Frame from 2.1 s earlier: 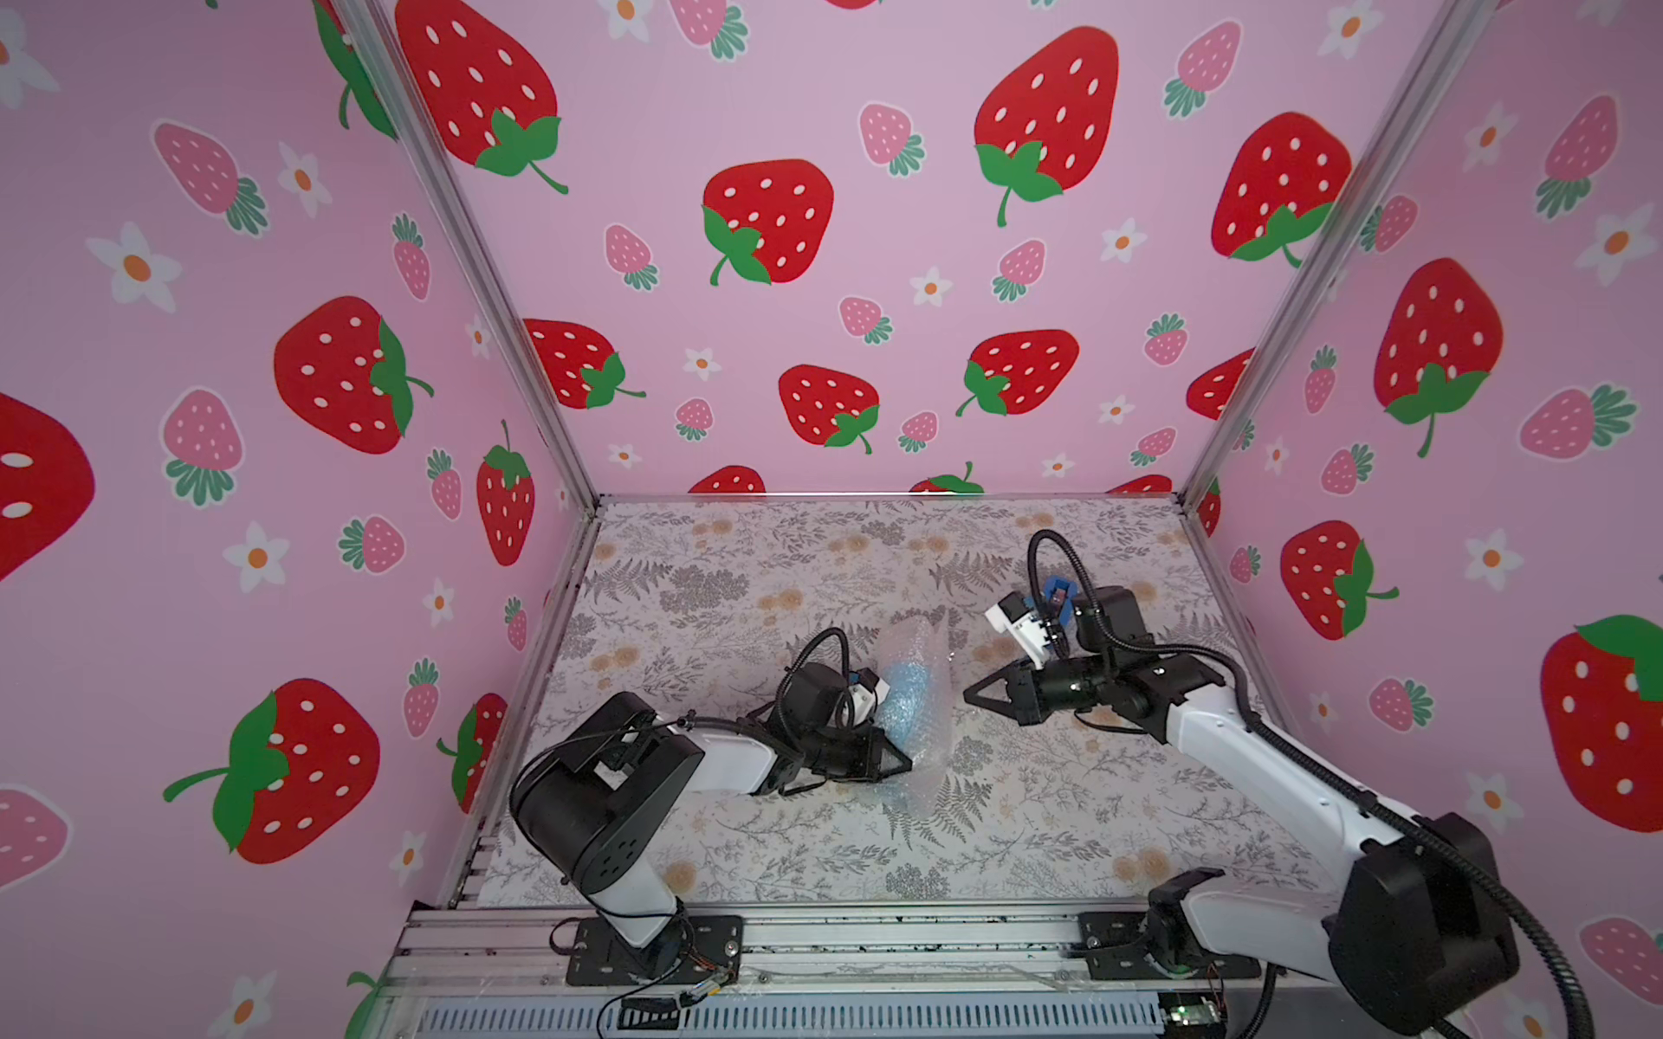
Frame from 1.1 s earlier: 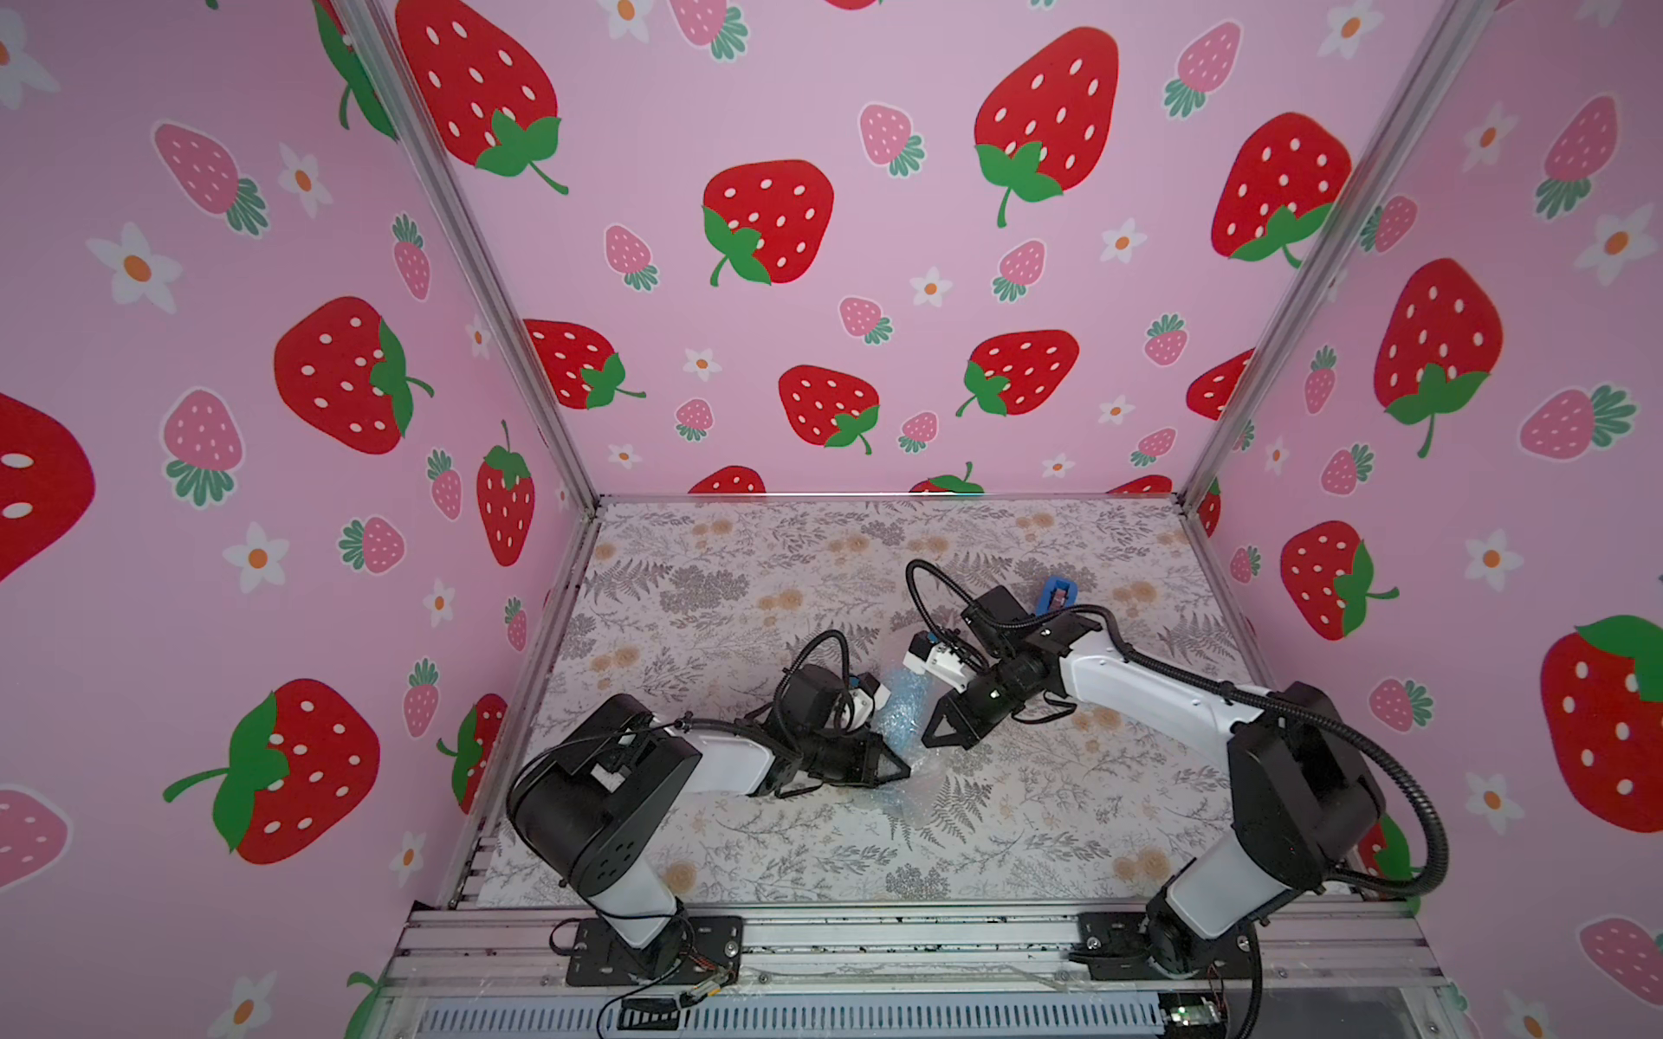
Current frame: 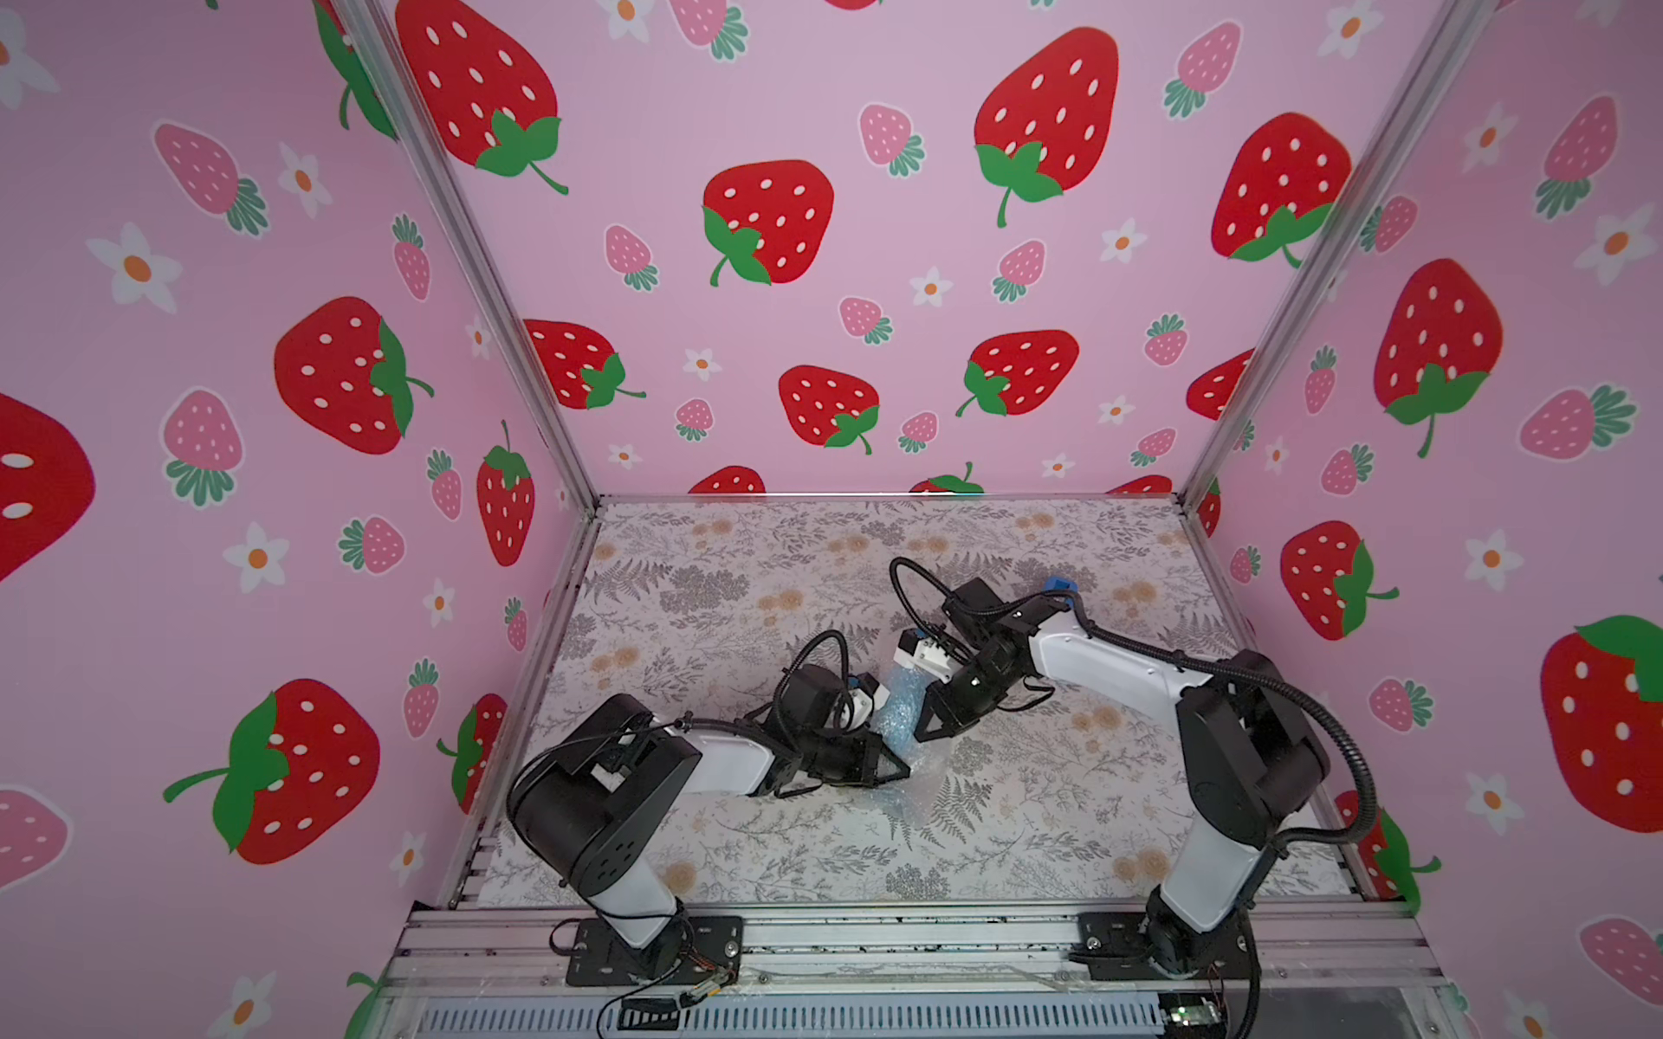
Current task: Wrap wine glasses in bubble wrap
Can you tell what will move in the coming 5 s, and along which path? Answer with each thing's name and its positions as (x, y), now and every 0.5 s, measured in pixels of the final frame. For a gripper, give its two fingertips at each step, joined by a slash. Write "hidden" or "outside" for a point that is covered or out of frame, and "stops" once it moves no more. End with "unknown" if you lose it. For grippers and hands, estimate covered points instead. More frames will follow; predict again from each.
robot's right gripper: (918, 737)/(919, 737) (914, 740)/(923, 737) (914, 738)/(926, 734) (913, 728)/(918, 727) (913, 733)/(921, 731) (907, 726)/(931, 724) (918, 714)/(948, 711) (936, 722)/(957, 718) (904, 722)/(913, 719) (895, 719)/(904, 718) (889, 717)/(898, 714)

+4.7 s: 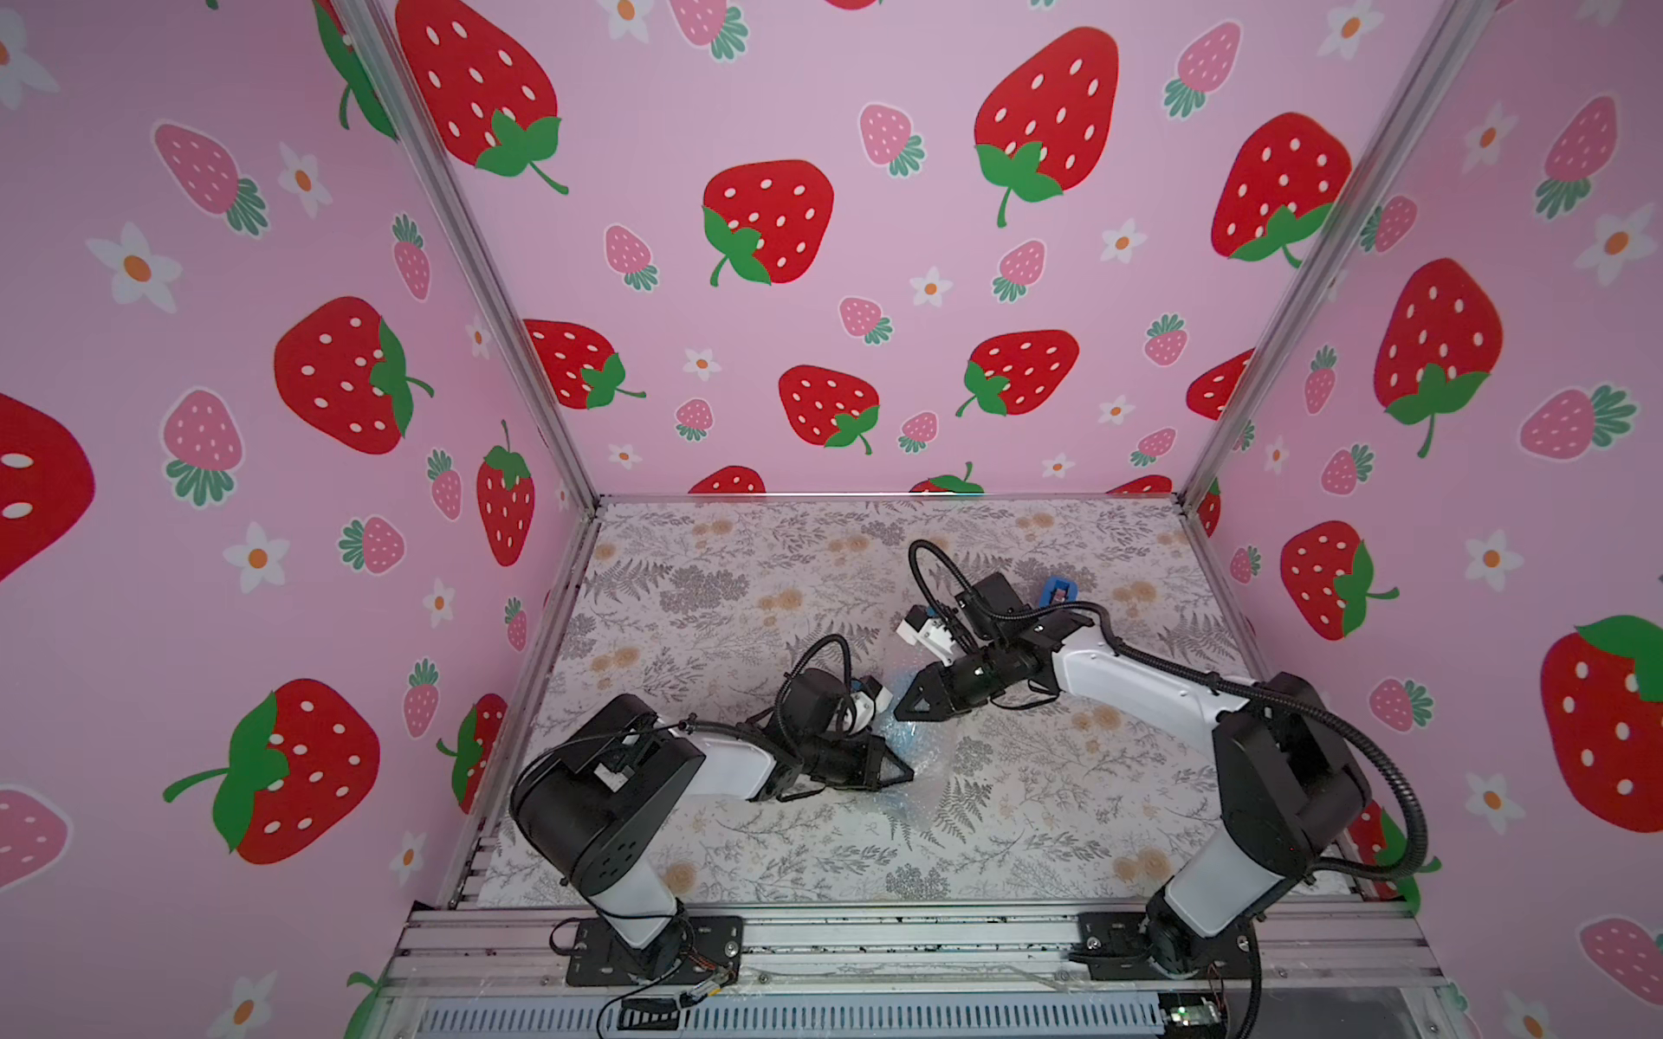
robot's left gripper: (907, 778)/(912, 777) (907, 778)/(912, 777) (907, 777)/(912, 777) (907, 777)/(912, 777) (907, 776)/(912, 776) (907, 776)/(912, 776) (905, 780)/(910, 779) (906, 756)/(927, 758) (881, 737)/(922, 739) (872, 734)/(911, 734) (863, 749)/(897, 753)
robot's right gripper: (895, 716)/(904, 714) (887, 719)/(897, 717) (891, 723)/(902, 720) (912, 749)/(921, 744) (912, 751)/(921, 747) (924, 750)/(932, 747) (926, 753)/(934, 750) (963, 729)/(970, 728) (969, 736)/(977, 737) (958, 709)/(966, 710) (958, 710)/(966, 711)

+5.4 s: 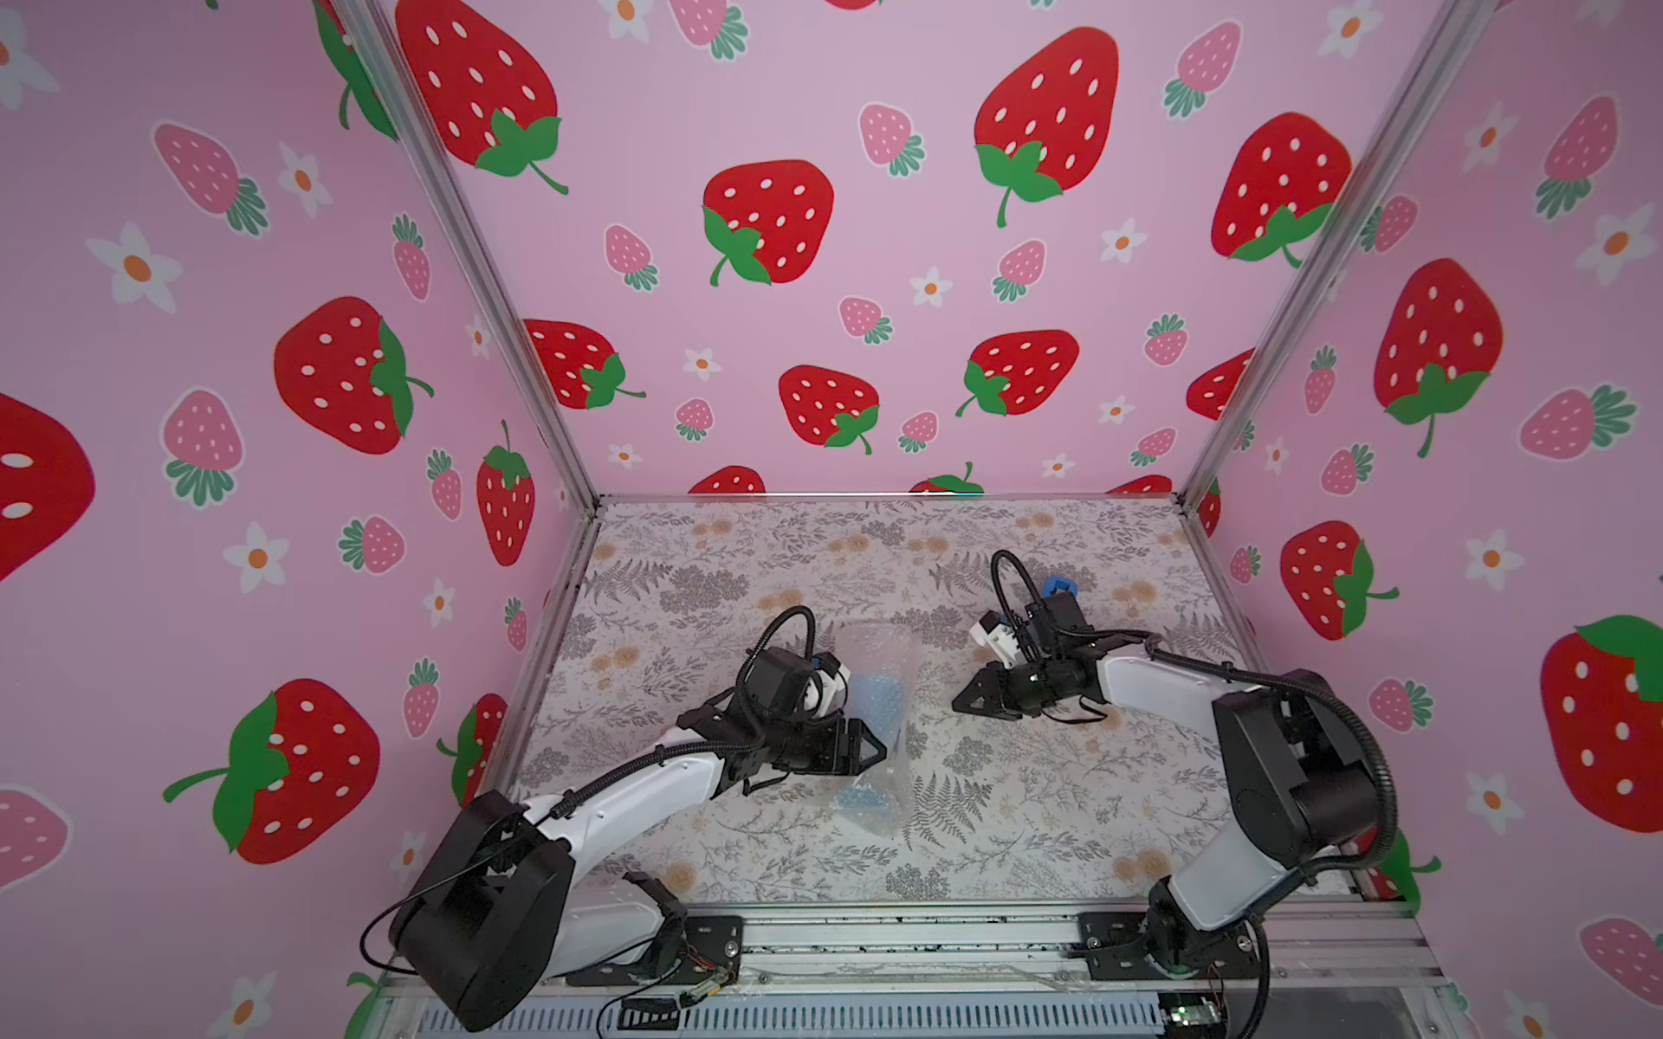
blue wine glass in bubble wrap: (873, 727) (877, 730) (880, 730) (868, 733) (863, 737) (872, 738) (874, 736) (870, 734) (900, 718) (954, 694) (959, 725)
robot's left gripper: (847, 754)/(885, 754) (855, 750)/(888, 751) (845, 748)/(882, 749) (822, 745)/(876, 733) (838, 715)/(894, 702) (844, 725)/(906, 725) (837, 726)/(898, 725) (850, 719)/(896, 715) (875, 689)/(915, 696) (947, 681)/(975, 722) (957, 702)/(983, 749)
robot's right gripper: (952, 706)/(960, 708) (884, 679)/(892, 678) (879, 698)/(887, 697) (890, 689)/(899, 689) (946, 705)/(956, 708) (901, 698)/(911, 700) (901, 695)/(910, 697) (923, 674)/(932, 676) (998, 651)/(1009, 653) (1004, 647)/(1016, 647) (969, 679)/(980, 677)

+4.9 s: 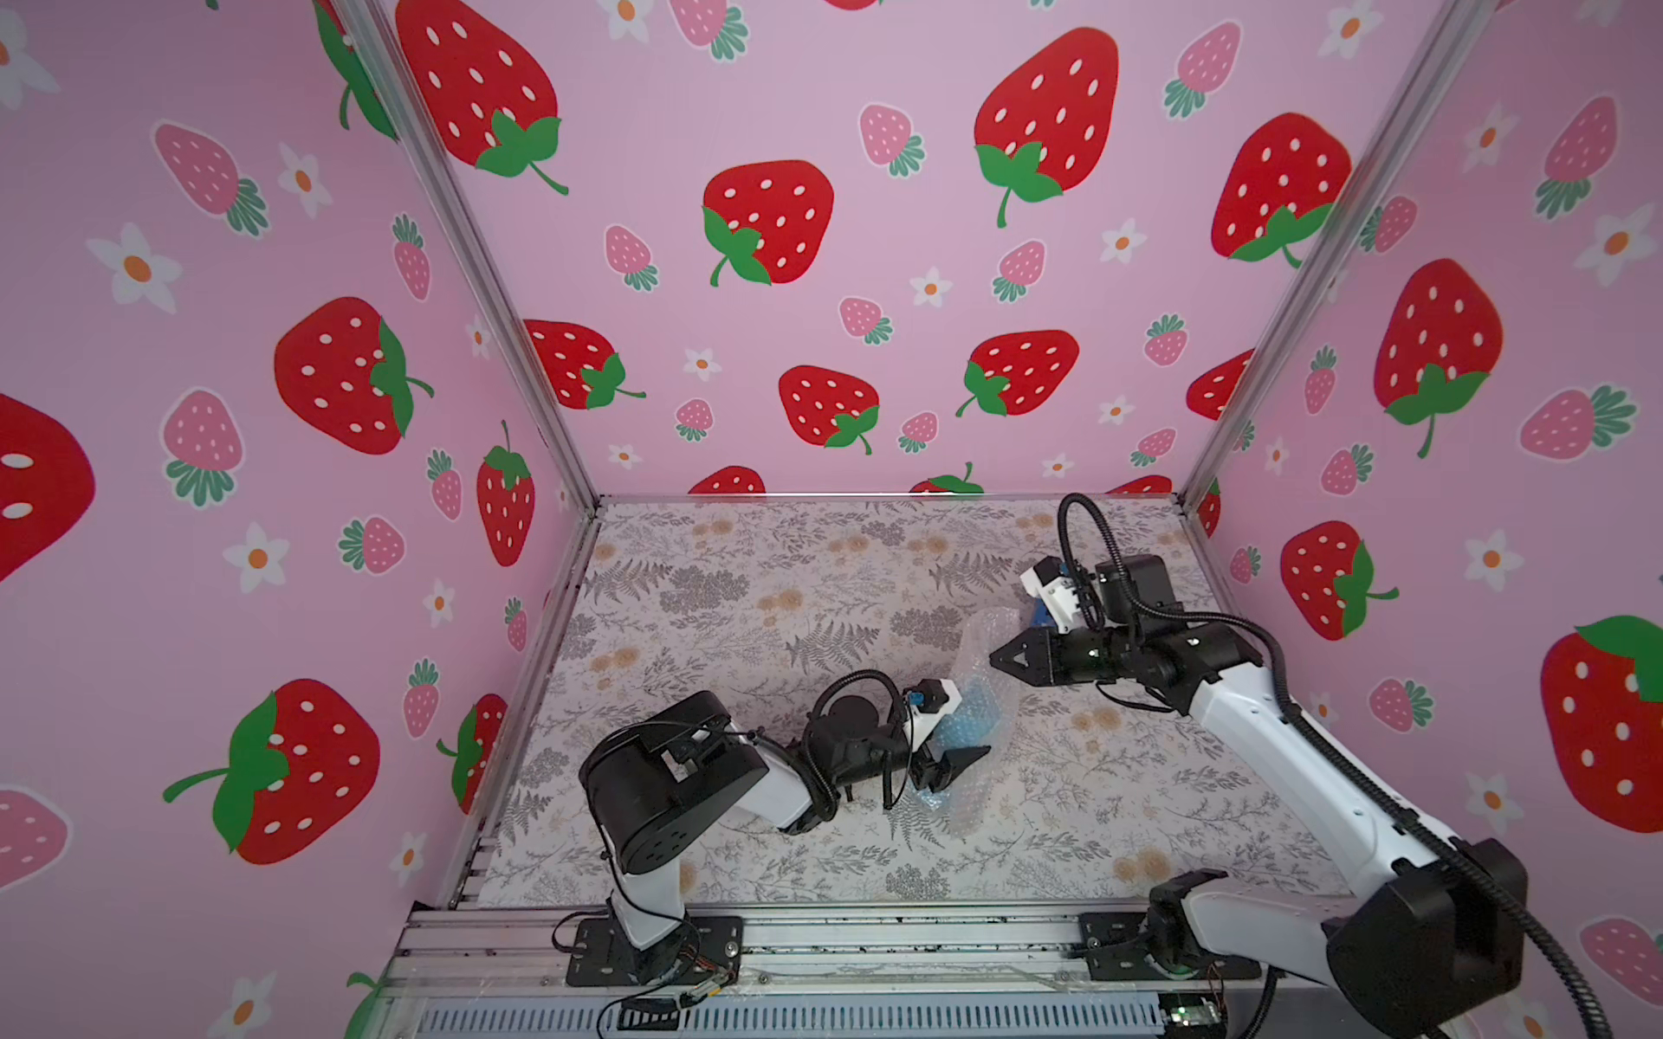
blue wine glass in bubble wrap: (967, 720) (936, 739) (909, 748) (936, 731) (947, 724) (935, 727) (932, 721) (929, 714) (924, 715) (917, 719) (915, 725)
robot's left gripper: (962, 702)/(987, 748) (928, 711)/(962, 770) (890, 736)/(925, 787) (934, 719)/(961, 759) (940, 705)/(978, 756) (886, 730)/(927, 778) (887, 673)/(922, 713) (913, 669)/(923, 679) (891, 685)/(893, 687) (906, 691)/(908, 693) (921, 696)/(923, 698)
robot's right gripper: (990, 660)/(1001, 660) (932, 714)/(944, 710) (908, 737)/(921, 730) (926, 717)/(940, 712) (939, 715)/(953, 711) (920, 714)/(934, 709) (915, 713)/(929, 709) (913, 712)/(926, 708) (969, 679)/(985, 676) (948, 710)/(962, 708) (946, 692)/(960, 690)

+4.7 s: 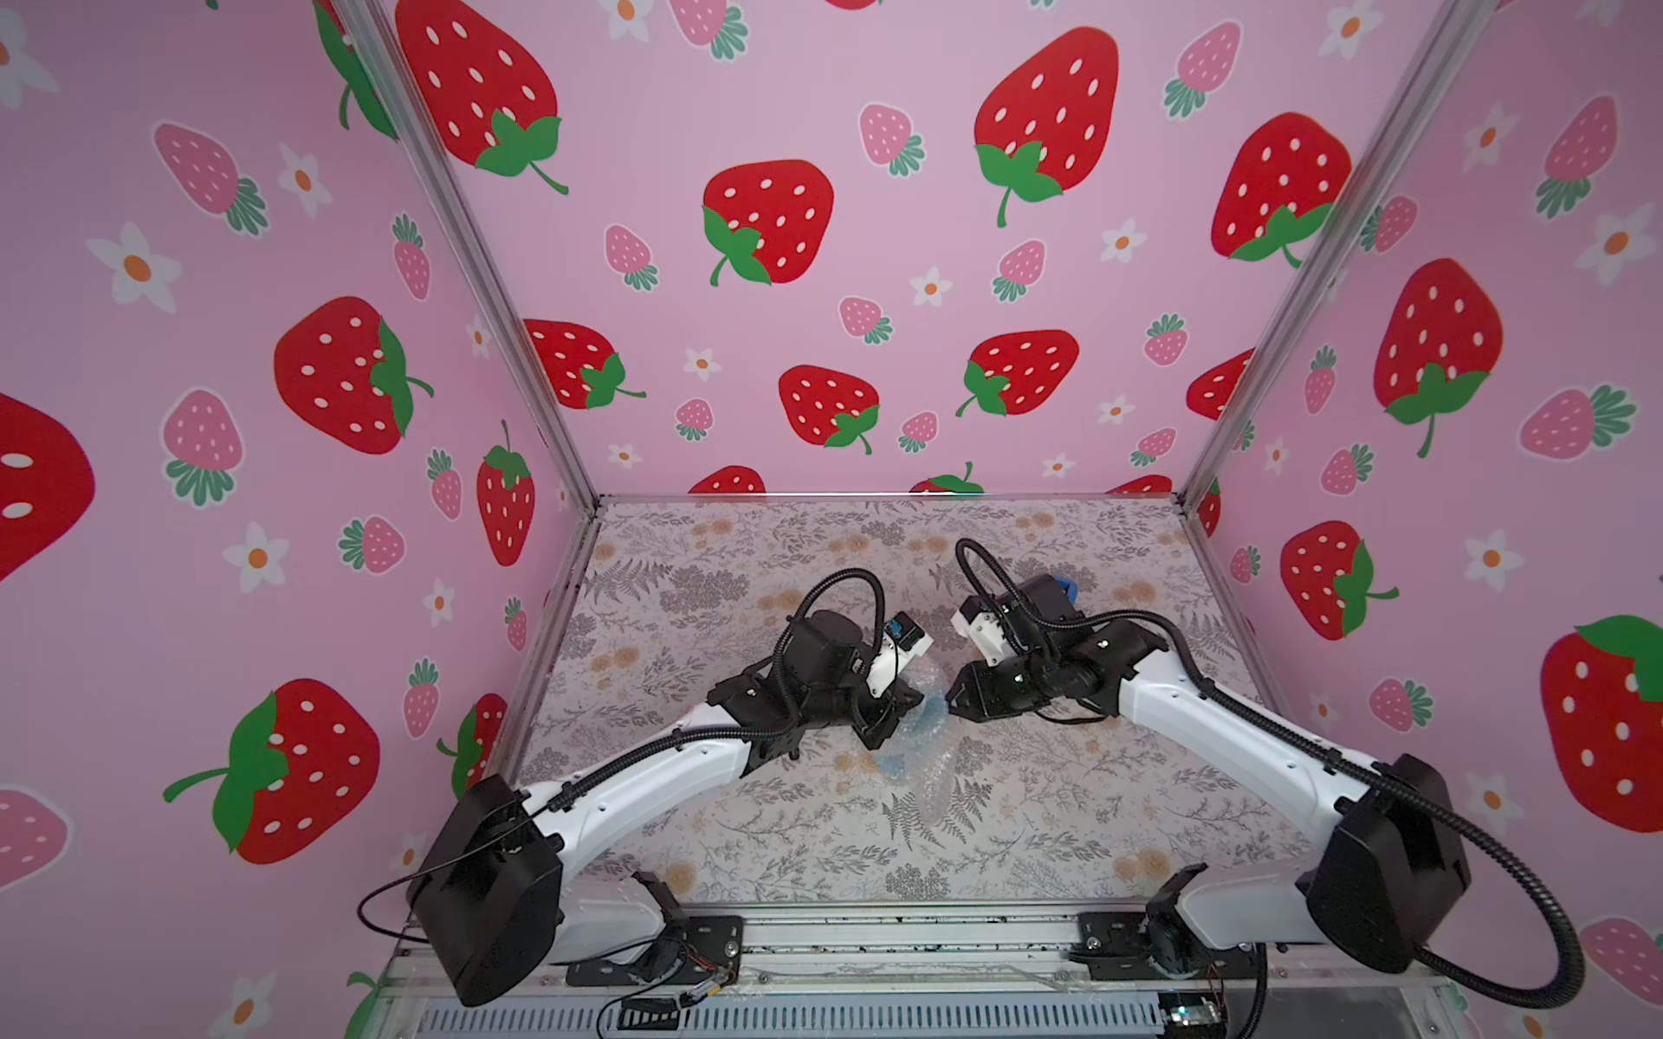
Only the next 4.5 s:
robot's left gripper: (921, 699)/(922, 701) (918, 697)/(920, 699) (896, 695)/(913, 712) (855, 708)/(870, 717) (857, 699)/(877, 710) (854, 695)/(875, 707) (829, 652)/(858, 666) (682, 640)/(745, 635) (631, 669)/(696, 656) (651, 650)/(713, 640)
robot's right gripper: (943, 706)/(956, 705) (933, 660)/(947, 658) (896, 684)/(908, 681) (901, 711)/(912, 706) (894, 717)/(906, 711) (903, 696)/(915, 689) (953, 634)/(969, 628) (1095, 639)/(1168, 644) (1123, 655)/(1190, 665) (1110, 639)/(1176, 643)

